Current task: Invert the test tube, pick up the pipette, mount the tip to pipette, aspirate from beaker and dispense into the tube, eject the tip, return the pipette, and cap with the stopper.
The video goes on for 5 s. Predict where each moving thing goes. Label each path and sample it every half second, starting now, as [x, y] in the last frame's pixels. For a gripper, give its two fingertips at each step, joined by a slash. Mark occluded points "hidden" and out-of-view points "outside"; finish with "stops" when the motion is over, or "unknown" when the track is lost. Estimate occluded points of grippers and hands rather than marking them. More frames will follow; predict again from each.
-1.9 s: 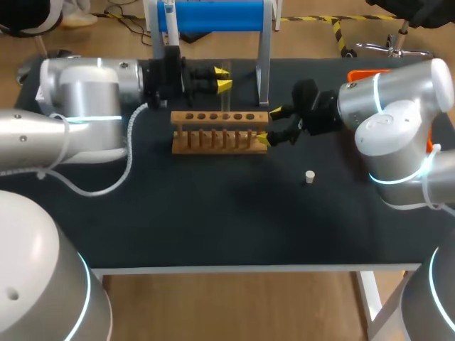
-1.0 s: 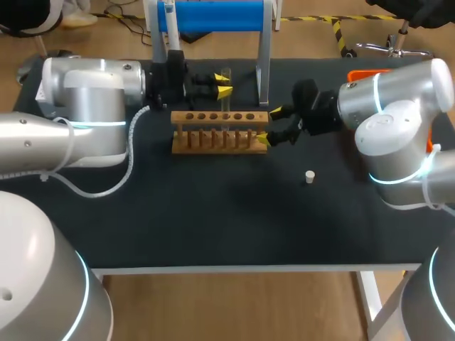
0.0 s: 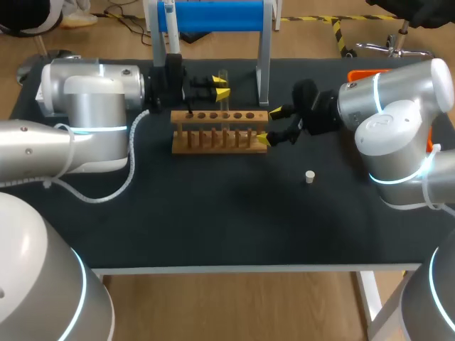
robot's left gripper: [228, 85]/[229, 90] [228, 86]/[229, 91] [228, 87]/[230, 93] [230, 90]/[231, 96] [230, 85]/[235, 104] [226, 79]/[232, 105] [205, 69]/[214, 95] [171, 69]/[185, 95] [162, 71]/[177, 95] [93, 80]/[118, 97] [39, 94]/[69, 106]

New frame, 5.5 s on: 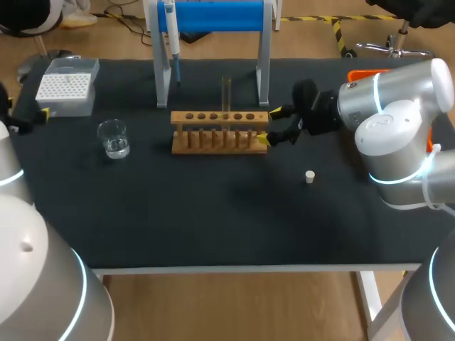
robot's left gripper: [14, 102]/[46, 110] [16, 102]/[49, 110] [18, 98]/[51, 106] [27, 79]/[59, 86] [37, 79]/[67, 81] [46, 80]/[76, 81] [55, 79]/[77, 80] [61, 76]/[75, 77] stops

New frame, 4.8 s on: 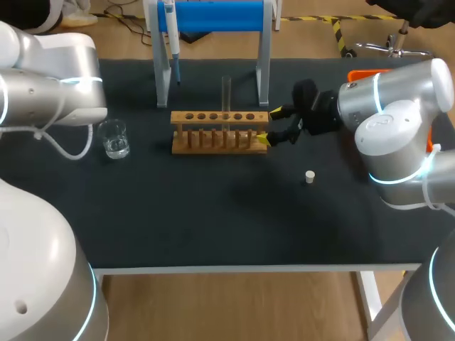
robot's left gripper: [62, 76]/[72, 77] [61, 75]/[71, 76] [62, 75]/[71, 76] [66, 76]/[68, 76] [65, 74]/[67, 75] [63, 69]/[65, 69] [61, 63]/[63, 63] [58, 54]/[60, 55] [75, 47]/[78, 47] [80, 50]/[82, 51] [78, 49]/[80, 50]

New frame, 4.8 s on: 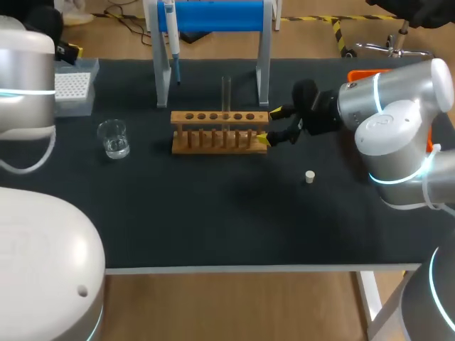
translucent blue pipette tip: [80, 63] [95, 61] [133, 70] [145, 75] [164, 80] [187, 83] [204, 87] [211, 90] stops
robot's left gripper: [78, 50]/[80, 51] [94, 47]/[96, 49] [136, 57]/[137, 59] [154, 63]/[155, 65] [156, 65]/[157, 67] [187, 64]/[188, 66] [215, 74]/[216, 76] [218, 76]/[220, 77] stops
robot's right gripper: [257, 139]/[268, 118] [257, 139]/[268, 118] [257, 139]/[268, 118] [257, 139]/[268, 118] [257, 139]/[268, 118] [257, 139]/[268, 118] [257, 139]/[268, 118] [257, 139]/[268, 118] [254, 136]/[265, 115] [257, 132]/[260, 106] [249, 125]/[247, 96]

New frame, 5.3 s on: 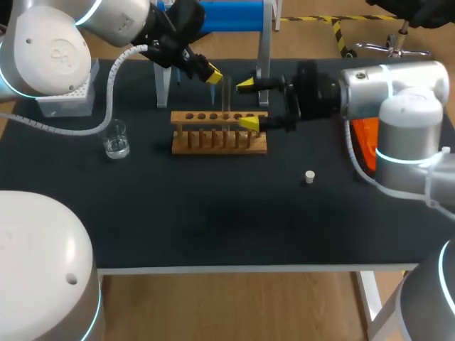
translucent blue pipette tip: [213, 91] [213, 91] [213, 91] [213, 91] [213, 91] [213, 91] [213, 91] [225, 91] [264, 97] [319, 113] [358, 135]
robot's left gripper: [219, 75]/[220, 77] [219, 75]/[220, 77] [219, 75]/[220, 77] [219, 75]/[220, 77] [219, 75]/[220, 77] [219, 75]/[220, 77] [218, 75]/[219, 76] [215, 70]/[223, 82] [212, 65]/[227, 88] stops
robot's right gripper: [237, 121]/[234, 91] [216, 110]/[213, 84] [204, 104]/[202, 78] [201, 103]/[198, 77] [204, 101]/[199, 76] [202, 94]/[199, 81] [200, 91]/[199, 87] [206, 90]/[205, 88] [249, 98]/[248, 97] [306, 118]/[306, 116] [344, 137]/[344, 135]

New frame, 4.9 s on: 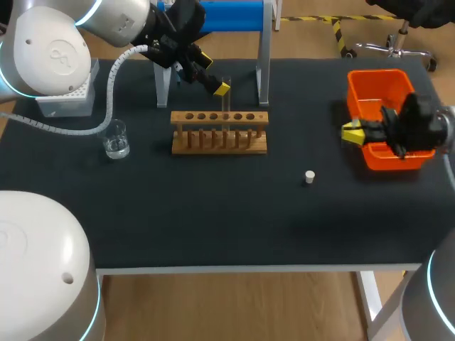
translucent blue pipette tip: [353, 131] [363, 139] stops
robot's left gripper: [212, 65]/[227, 88] [212, 65]/[227, 88] [212, 65]/[227, 88] [212, 65]/[227, 88] [156, 48]/[179, 66] [122, 36]/[154, 46] [122, 26]/[156, 33] [124, 27]/[158, 34] [124, 27]/[158, 34] [124, 27]/[158, 34] [130, 26]/[164, 33]
robot's right gripper: [339, 133]/[338, 131] [352, 142]/[351, 140] [349, 144]/[348, 142] stops

